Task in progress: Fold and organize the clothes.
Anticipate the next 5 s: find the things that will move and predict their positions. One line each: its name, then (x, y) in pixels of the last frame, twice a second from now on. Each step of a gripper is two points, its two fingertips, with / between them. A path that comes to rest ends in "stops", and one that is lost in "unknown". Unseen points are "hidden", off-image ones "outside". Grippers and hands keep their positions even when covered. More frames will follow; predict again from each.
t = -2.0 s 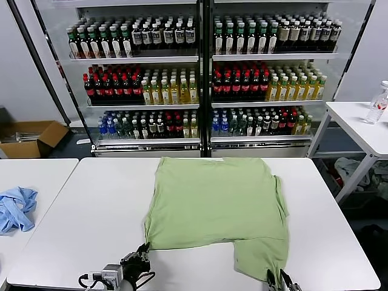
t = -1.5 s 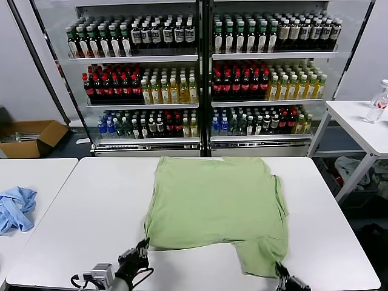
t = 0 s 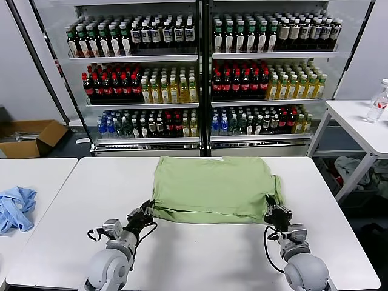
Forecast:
green polo shirt: (216, 190) (217, 190) (217, 191) (217, 193) (219, 205) (219, 219) (217, 224) stops
robot's left gripper: (149, 200)/(157, 199) (143, 209)/(163, 207) (148, 210)/(160, 209) (153, 213)/(155, 212) (151, 227)/(152, 227) (140, 247)/(142, 247) (124, 233)/(138, 233) (124, 205)/(147, 205) (139, 184)/(160, 184) (153, 184)/(172, 185) (157, 186)/(164, 186)
robot's right gripper: (271, 198)/(263, 199) (291, 208)/(270, 210) (280, 213)/(269, 214) (278, 220)/(276, 220) (287, 240)/(284, 240) (295, 249)/(288, 250) (305, 223)/(281, 226) (278, 190)/(256, 193) (260, 171)/(241, 174) (262, 173)/(243, 175) (256, 178)/(248, 178)

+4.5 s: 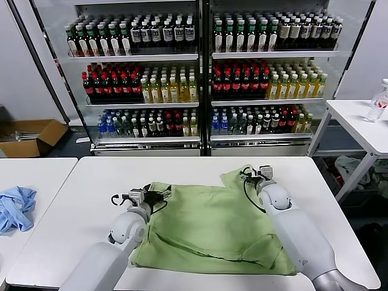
robot's left gripper: (153, 184)/(172, 185) (157, 186)/(164, 186) (164, 187)/(167, 187) (158, 180)/(161, 180) (154, 181)/(158, 181) (149, 181)/(165, 182) (153, 184)/(169, 185) (159, 186)/(162, 186) (159, 179)/(160, 179) (160, 187)/(161, 187) (162, 207)/(163, 208)
robot's right gripper: (262, 173)/(243, 175) (256, 178)/(248, 178) (250, 178)/(249, 178) (253, 167)/(252, 167) (257, 163)/(256, 163) (255, 166)/(254, 166) (255, 167)/(253, 167) (257, 166)/(255, 166) (263, 164)/(261, 164) (273, 183)/(272, 183) (280, 211)/(278, 211)

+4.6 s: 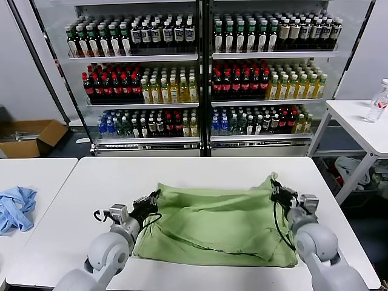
green polo shirt: (218, 226) (219, 235) (220, 236) (215, 236) (211, 235) (157, 225) (148, 221) (156, 222) (162, 223) stops
robot's left gripper: (160, 191)/(161, 191) (162, 210)/(163, 210) (152, 213)/(165, 215) (145, 221)/(164, 222) (146, 225)/(151, 225) (89, 202)/(91, 202) (104, 188)/(106, 187) (162, 196)/(164, 195) (180, 196)/(190, 192) (124, 206)/(144, 200) (121, 219)/(141, 212)
robot's right gripper: (276, 189)/(274, 189) (280, 214)/(278, 214) (289, 222)/(273, 222) (296, 226)/(271, 226) (299, 226)/(273, 225) (298, 223)/(272, 224) stops

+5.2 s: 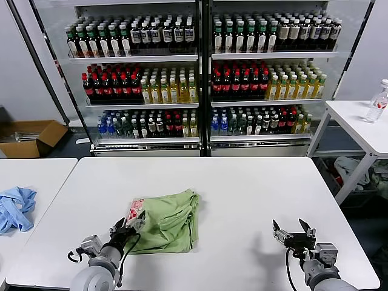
green polo shirt: (161, 223) (161, 223) (164, 221) (149, 217) (73, 194) (107, 206) (161, 205) (201, 201) (201, 202) (201, 202) (201, 199)
robot's left gripper: (126, 217)/(145, 210) (133, 216)/(143, 211) (139, 207)/(139, 206) (123, 198)/(123, 197) (67, 167)/(68, 166) (133, 188)/(134, 188) (193, 193)/(195, 193) (236, 180)/(243, 181) (195, 171)/(216, 171) (142, 185)/(165, 182) (129, 195)/(152, 190)
robot's right gripper: (298, 222)/(273, 222) (300, 223)/(274, 223) (301, 222)/(275, 222) (302, 220)/(276, 220) (299, 216)/(273, 216) (300, 212)/(274, 212) (301, 206)/(275, 207) (301, 205)/(275, 206) (271, 199)/(247, 199) (246, 194)/(226, 190) (230, 192)/(222, 189)

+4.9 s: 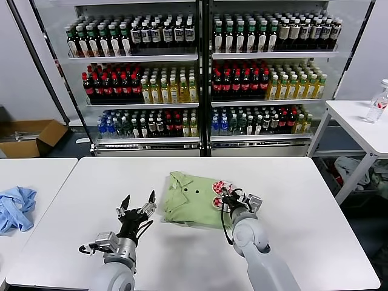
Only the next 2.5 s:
green polo shirt: (200, 200) (207, 194) (218, 188) (228, 186) stops
robot's left gripper: (131, 194)/(154, 189) (126, 197)/(149, 192) (126, 198)/(149, 194) (129, 197)/(153, 194) (129, 200)/(155, 198) (127, 202)/(154, 200)
robot's right gripper: (231, 192)/(221, 189) (229, 184)/(227, 184) (244, 171)/(242, 171) (265, 168)/(255, 170) (293, 192)/(268, 195) (301, 201)/(274, 204)

